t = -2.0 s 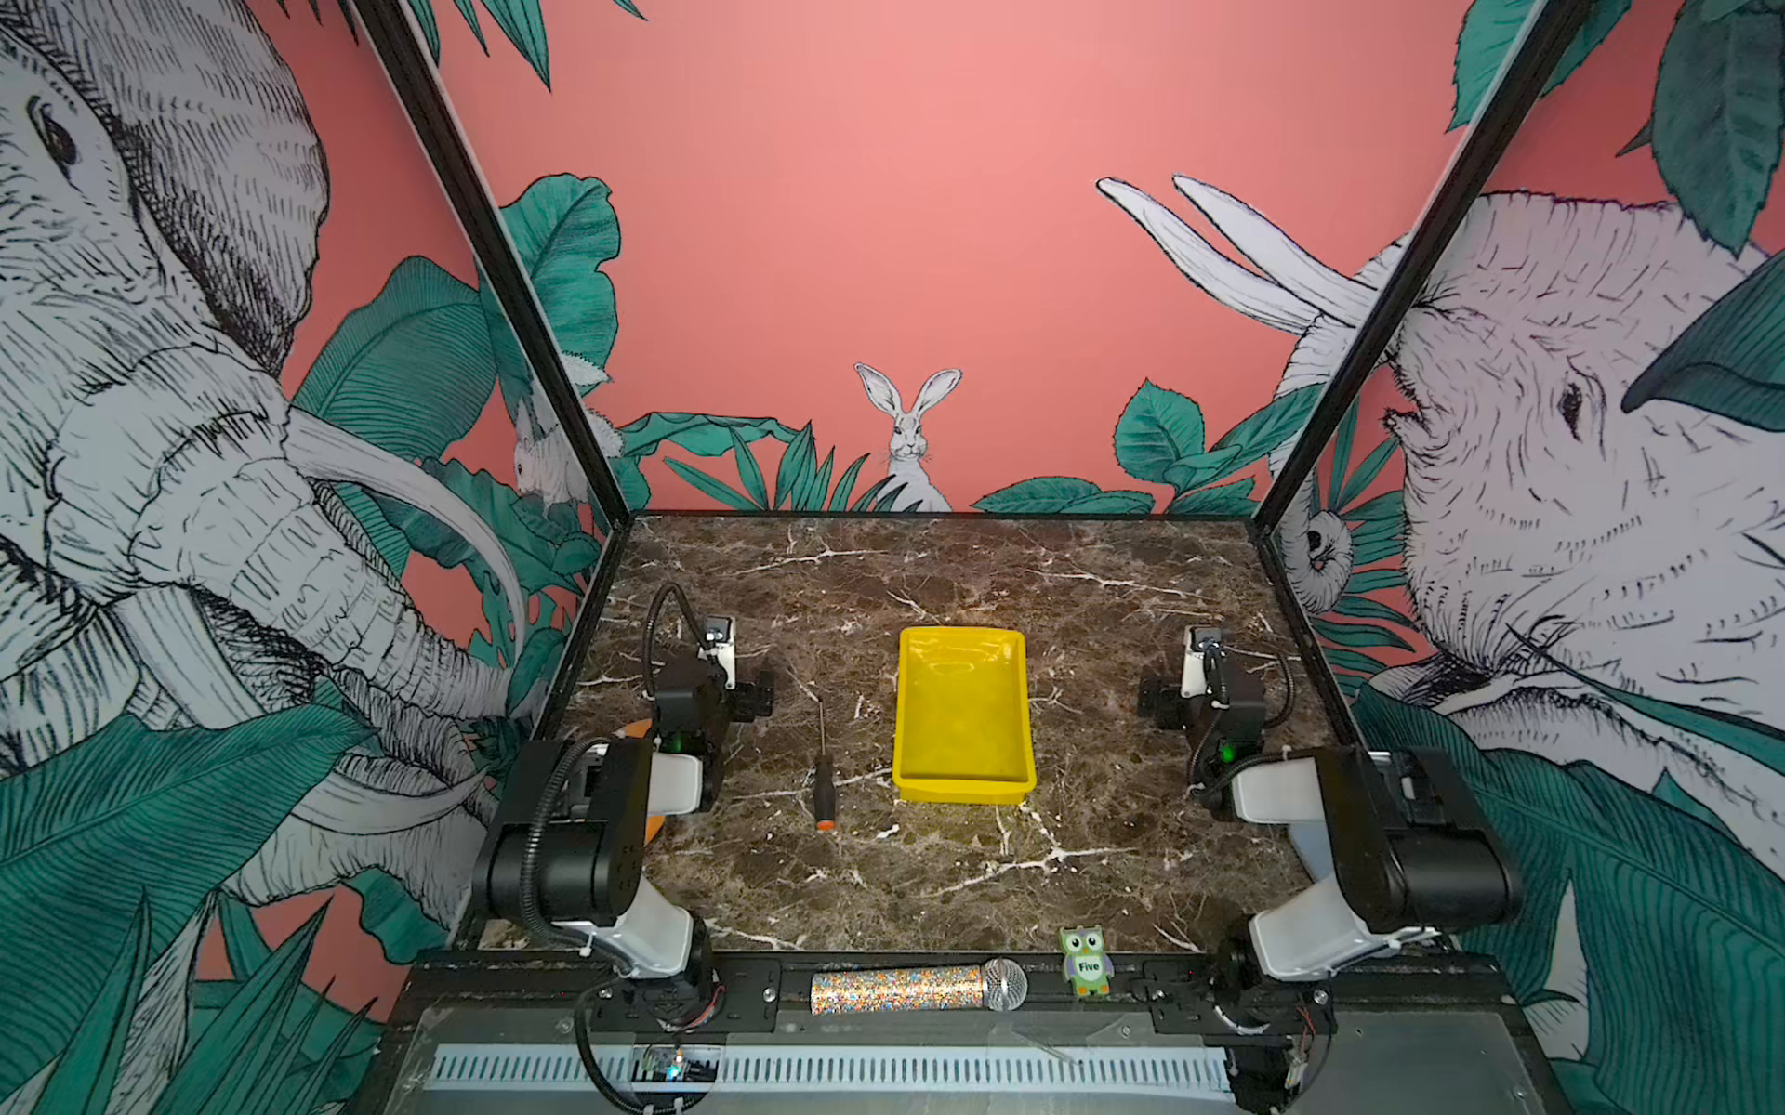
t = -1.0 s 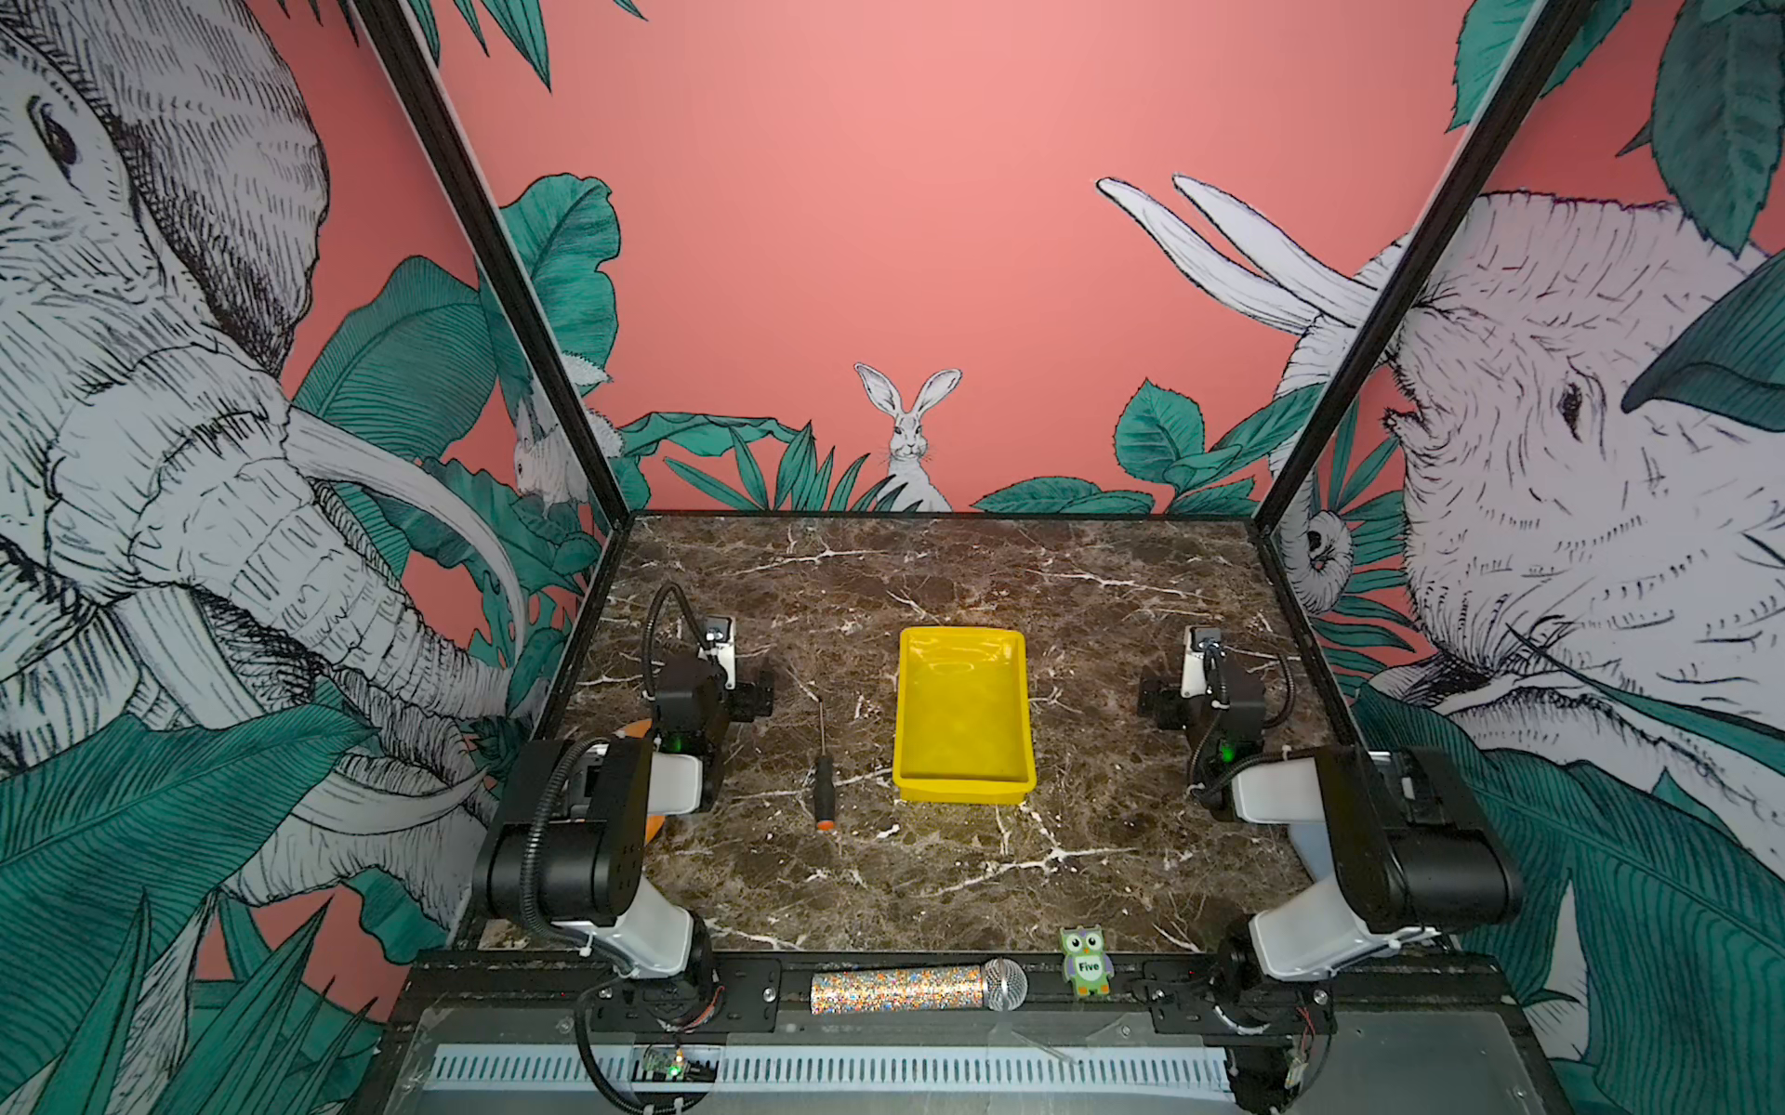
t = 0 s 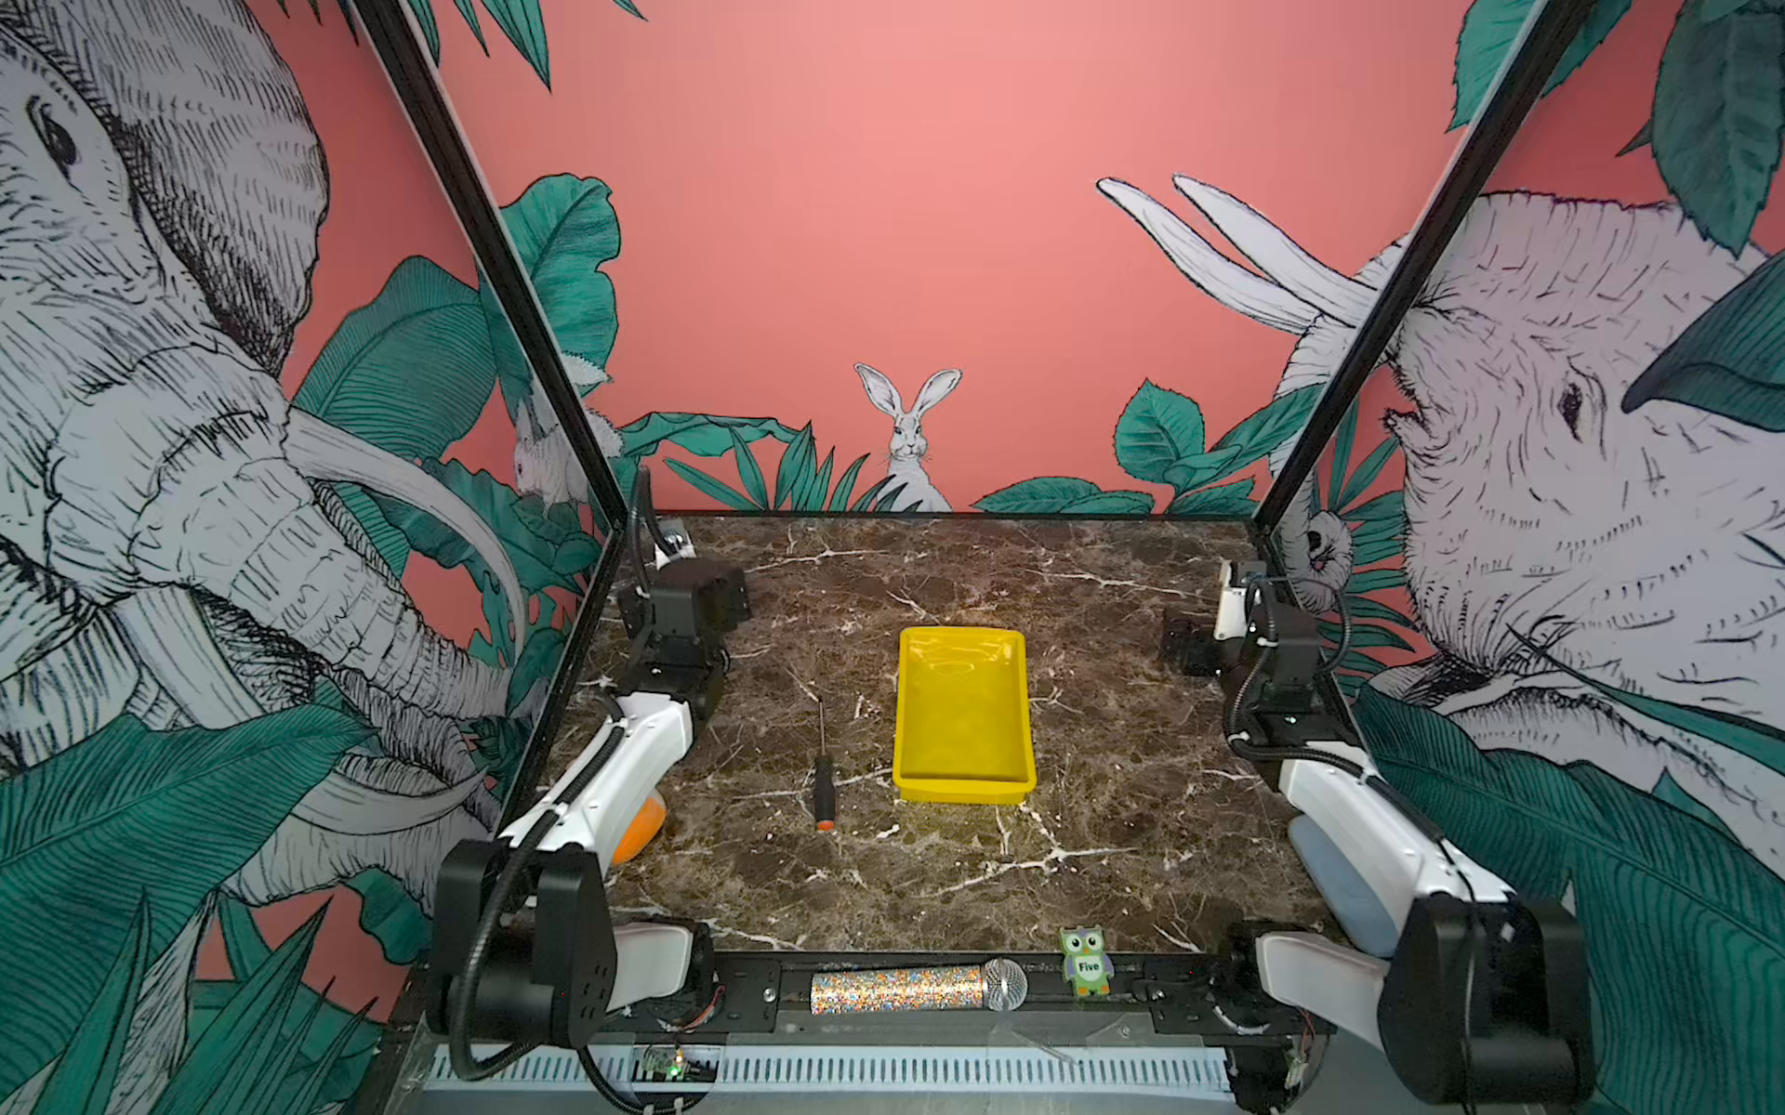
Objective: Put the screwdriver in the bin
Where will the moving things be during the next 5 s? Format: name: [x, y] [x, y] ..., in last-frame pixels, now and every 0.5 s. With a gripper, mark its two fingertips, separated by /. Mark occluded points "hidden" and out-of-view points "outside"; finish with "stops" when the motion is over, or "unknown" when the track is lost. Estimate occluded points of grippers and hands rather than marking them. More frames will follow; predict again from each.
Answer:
black and orange screwdriver: [823, 769] [823, 769] [823, 769] [823, 769] [823, 769] [824, 769] [833, 769] [834, 754] [837, 729] [926, 679] [968, 706]
robot's left gripper: [644, 586]/[717, 569] [735, 672]/[807, 656] [772, 782]/[837, 766] [803, 796]/[853, 785] [808, 810]/[844, 804] [812, 805]/[841, 801] [814, 801]/[833, 799] [810, 779]/[830, 778] [810, 754]/[831, 752] [915, 700]/[936, 704] [948, 732]/[967, 738]
robot's right gripper: [1164, 610]/[1233, 614] [1131, 629]/[1196, 632] [1101, 686]/[1159, 692] [1095, 714]/[1149, 727] [1093, 724]/[1146, 740] [1094, 725]/[1147, 741] [1096, 727]/[1149, 742] [1091, 726]/[1141, 741] stops

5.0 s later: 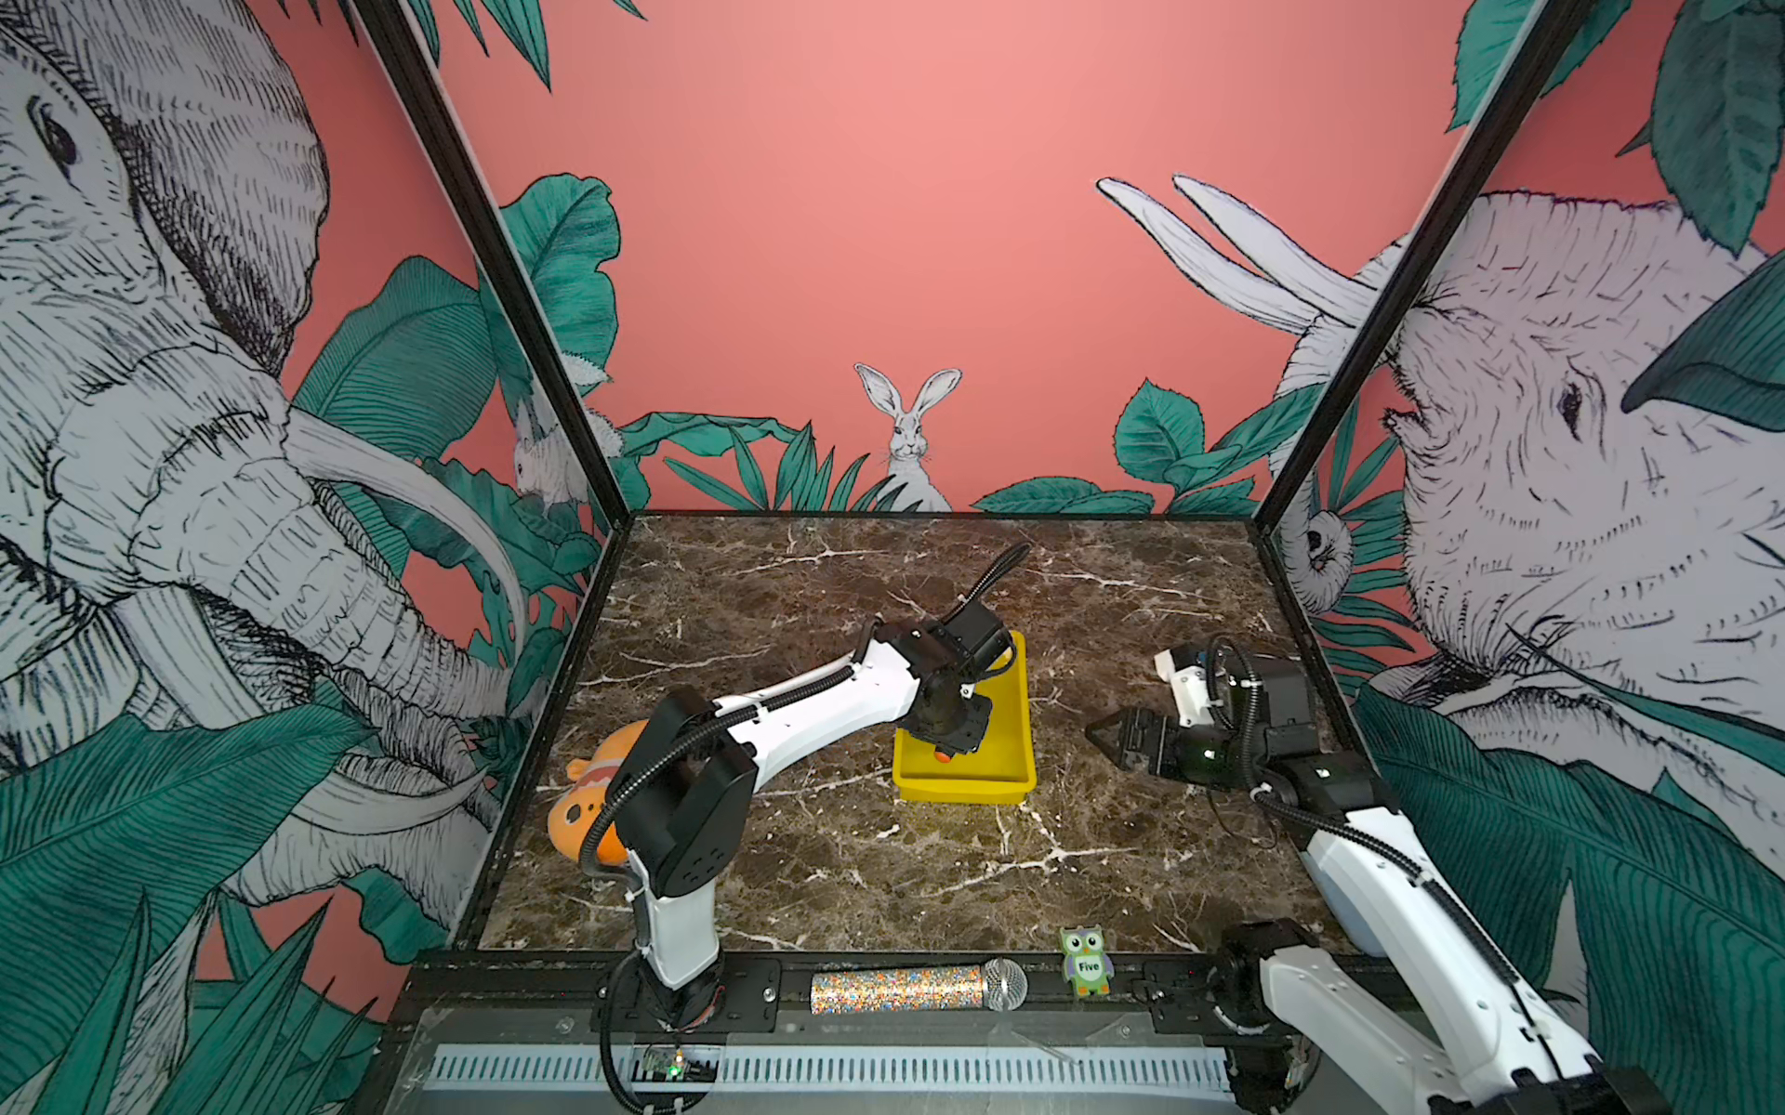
robot's left gripper: [947, 732]/[967, 738] [952, 745]/[970, 751] [952, 747]/[971, 752] [950, 748]/[972, 754] [952, 738]/[981, 746] [948, 665]/[1001, 683] [842, 637]/[916, 661] [754, 656]/[833, 679] [672, 667]/[752, 668] stops
robot's right gripper: [1087, 731]/[1134, 744] [1083, 730]/[1125, 741] [1083, 734]/[1126, 745] [1084, 736]/[1128, 747] [1087, 741]/[1130, 751] [1091, 733]/[1137, 742] [1094, 676]/[1139, 685] [1115, 630]/[1164, 637] [1163, 635]/[1229, 649] [1172, 657]/[1241, 669] [1153, 660]/[1220, 664]

